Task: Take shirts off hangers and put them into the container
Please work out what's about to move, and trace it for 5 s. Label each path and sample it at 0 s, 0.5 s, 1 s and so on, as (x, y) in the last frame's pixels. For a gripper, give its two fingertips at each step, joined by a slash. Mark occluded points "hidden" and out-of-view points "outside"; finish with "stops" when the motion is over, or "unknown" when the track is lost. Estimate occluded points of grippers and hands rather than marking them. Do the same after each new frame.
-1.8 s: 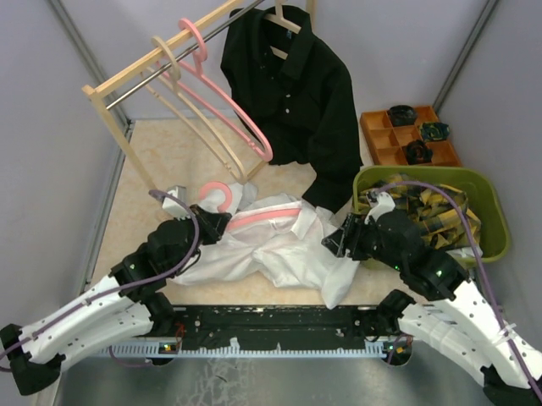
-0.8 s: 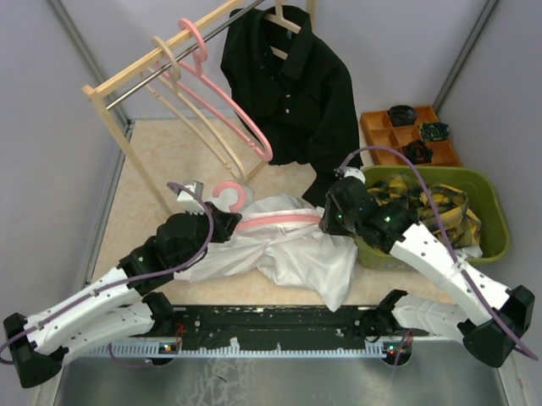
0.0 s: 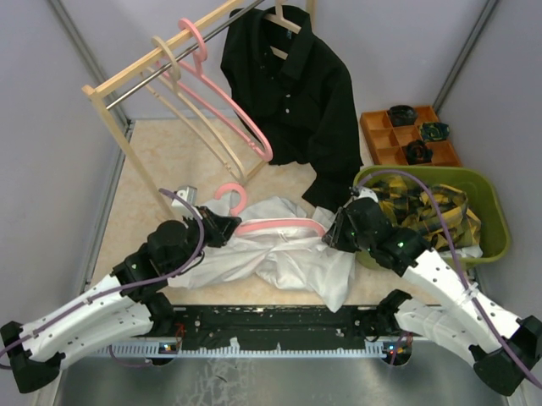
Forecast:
pink plastic hanger: (249, 237) (249, 238) (252, 239) (251, 238) (251, 237) (251, 235) (251, 233) (252, 232) (261, 240) (259, 240) (262, 220)
robot's left gripper: (236, 217)/(237, 217) (236, 219)/(237, 219) (244, 222)/(244, 223) (240, 219)/(241, 219) (241, 218)/(241, 218) (241, 220)/(242, 220) (236, 220)/(236, 220) (241, 220)/(241, 221) (252, 227)/(252, 228) (242, 228)/(242, 228) (227, 216)/(240, 224)
robot's right gripper: (326, 238)/(330, 239) (326, 233)/(328, 234) (327, 232)/(331, 233) (324, 223)/(340, 229) (322, 211)/(336, 214) (330, 210)/(330, 210) (326, 217)/(328, 217) (321, 209)/(345, 204) (319, 223)/(340, 202) (328, 231)/(331, 226) (330, 232)/(330, 232)

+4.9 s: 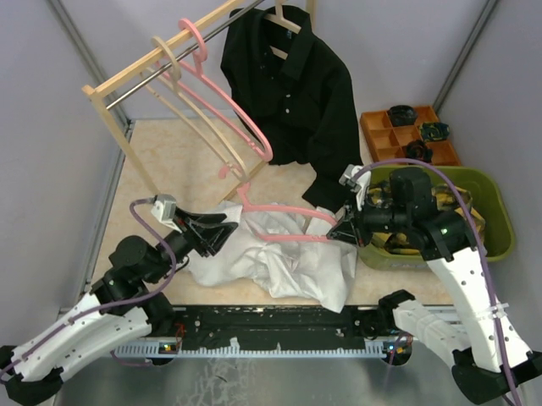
white shirt: (279, 251) (279, 251) (281, 245) (284, 244) (287, 243) (289, 243) (288, 246) stops
pink plastic hanger: (262, 220) (267, 218) (300, 195) (314, 196) (327, 197) (339, 195) (342, 179) (345, 163) (307, 93) (284, 75) (268, 76)
robot's left gripper: (227, 215)/(237, 223) (233, 227)/(251, 230) (228, 225)/(228, 225) (222, 226)/(233, 225) (223, 225)/(240, 224) (222, 226)/(243, 225) (231, 233)/(253, 232) stops
robot's right gripper: (328, 233)/(329, 233) (333, 229)/(333, 229) (362, 217)/(363, 216) (375, 217)/(375, 216) (384, 223)/(385, 223) (409, 220)/(410, 219) (405, 214)/(406, 213) (416, 194)/(417, 194) (365, 123)/(366, 123) (321, 92)/(322, 92) (300, 116)/(330, 101)

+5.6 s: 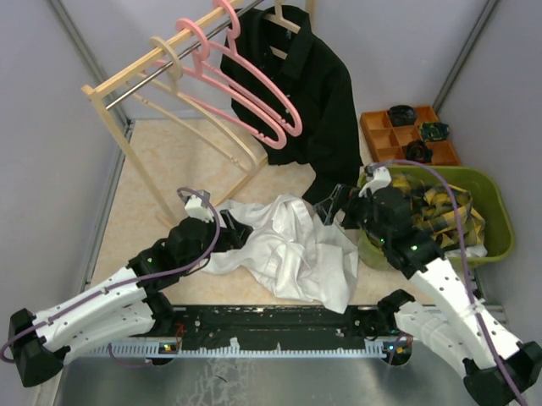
white shirt: (288, 249) (287, 249) (283, 252) (280, 251) (296, 233) (337, 198) (396, 182) (383, 196) (378, 199) (356, 199) (326, 207)
robot's left gripper: (229, 229)/(251, 227) (223, 228)/(244, 225) (219, 229)/(241, 225) (217, 228)/(239, 224) (222, 233)/(244, 228) (223, 233)/(245, 228) (225, 233)/(246, 228) (229, 235)/(250, 230) stops
robot's right gripper: (315, 206)/(340, 207) (279, 239)/(306, 239) (268, 257)/(289, 250) (289, 259)/(289, 259) (319, 223)/(319, 223) (369, 181)/(369, 181) (432, 164)/(432, 164) (412, 183)/(413, 183) (411, 178)/(412, 178) (369, 178)/(370, 178) (337, 195)/(337, 195)

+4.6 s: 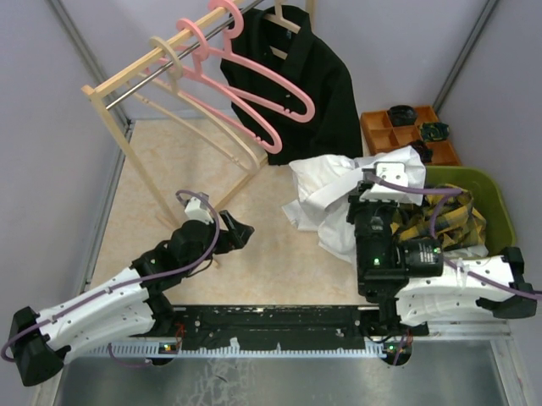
white shirt: (350, 199) (317, 210) (326, 222) (376, 198) (378, 207) (380, 205) (383, 206) (386, 208) (389, 210) stops
robot's left gripper: (231, 232)/(252, 228) (230, 232)/(250, 228) (229, 233)/(249, 228) (224, 234)/(244, 229) (224, 237)/(245, 233) (225, 237)/(245, 233) (225, 236)/(246, 233) (222, 232)/(243, 228) stops
robot's right gripper: (365, 178)/(366, 178) (321, 179)/(322, 179) (357, 196)/(358, 196) (461, 183)/(461, 183) (433, 230)/(434, 230) (453, 181)/(477, 206) (416, 159)/(441, 178) (378, 169)/(399, 179) (402, 218)/(405, 220) (414, 173)/(436, 188) (377, 163)/(405, 176)

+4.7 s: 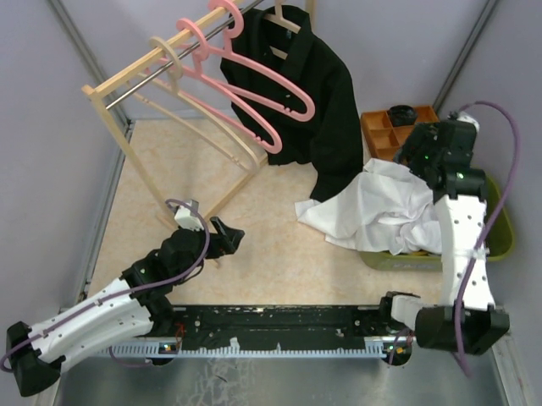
white shirt: (390, 209) (392, 210) (393, 213) (394, 214) (394, 215) (396, 214) (397, 213) (400, 213) (401, 213) stops
robot's right gripper: (397, 155)/(424, 171) (387, 166)/(403, 173) (398, 215)/(399, 216) (399, 175)/(423, 187) (316, 200)/(343, 197) (310, 235)/(335, 225) (314, 233)/(331, 229) (324, 233)/(324, 233) (329, 235)/(344, 235) (332, 237)/(338, 238) (337, 219)/(337, 219)

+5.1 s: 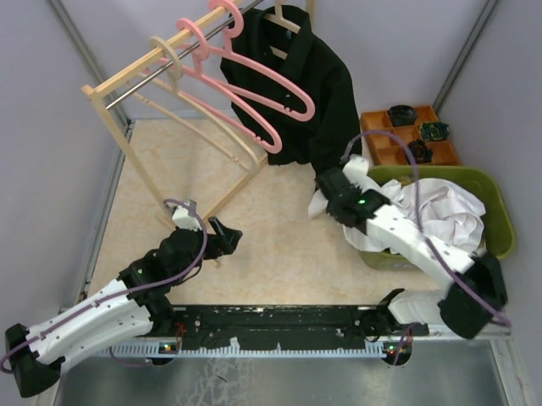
white shirt: (406, 211) (415, 215) stops
beige hanger: (285, 44) (285, 44) (285, 44) (285, 44) (285, 44) (285, 44) (285, 44) (285, 44) (285, 44) (279, 41) (282, 32)
robot's left gripper: (218, 236)/(240, 232) (219, 236)/(242, 233) (221, 236)/(243, 232) (222, 236)/(244, 234) (220, 235)/(243, 234) (222, 237)/(246, 236) (224, 237)/(249, 235) stops
robot's right gripper: (341, 204)/(341, 204) (453, 201)/(453, 202) (408, 214)/(421, 223) (404, 200)/(422, 211) (398, 181)/(427, 197) (364, 167)/(389, 173) (356, 151)/(377, 151) (342, 121)/(365, 114) (326, 77)/(360, 69) (310, 64)/(320, 60) (312, 67)/(313, 67)

